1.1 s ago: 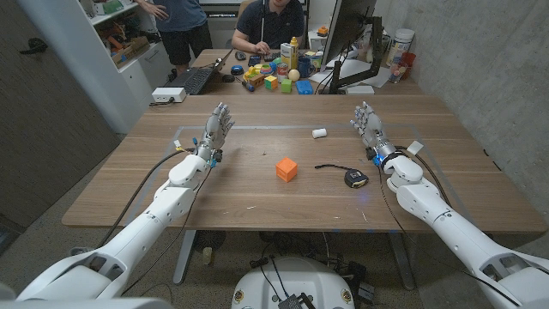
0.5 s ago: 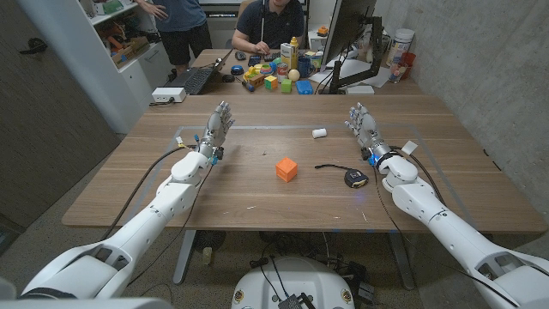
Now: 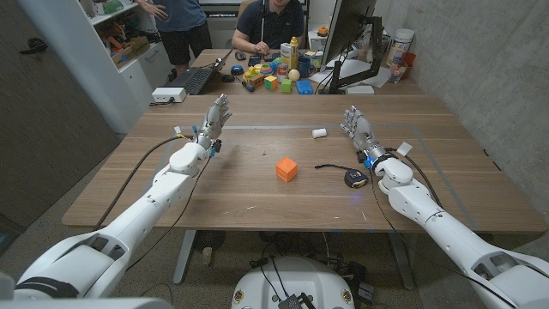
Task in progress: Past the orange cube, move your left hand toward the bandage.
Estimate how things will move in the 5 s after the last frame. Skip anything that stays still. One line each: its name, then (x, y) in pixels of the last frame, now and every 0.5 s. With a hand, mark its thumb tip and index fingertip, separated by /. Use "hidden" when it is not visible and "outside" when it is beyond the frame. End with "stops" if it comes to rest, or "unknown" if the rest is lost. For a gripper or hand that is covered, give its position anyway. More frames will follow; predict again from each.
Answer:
left robot hand: (232, 113)/(226, 97) (234, 101)/(231, 85) (240, 84)/(243, 71) (254, 74)/(262, 63) (267, 71)/(280, 62) (277, 74)/(294, 68) (288, 77)/(306, 76) (293, 83)/(312, 84) (298, 89)/(318, 93) (304, 94)/(324, 102) (308, 99)/(330, 107)

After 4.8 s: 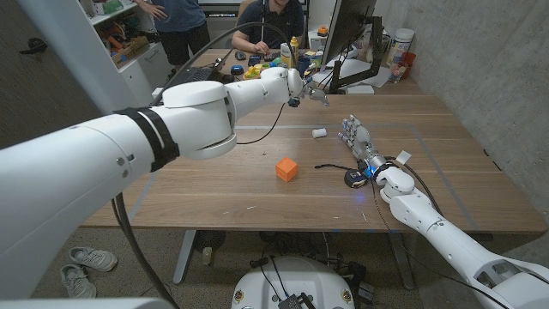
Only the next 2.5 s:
left robot hand: (307, 97)/(328, 106) (310, 103)/(334, 110) (310, 110)/(334, 116) (310, 116)/(334, 122) (310, 122)/(332, 128) (308, 127)/(329, 132)

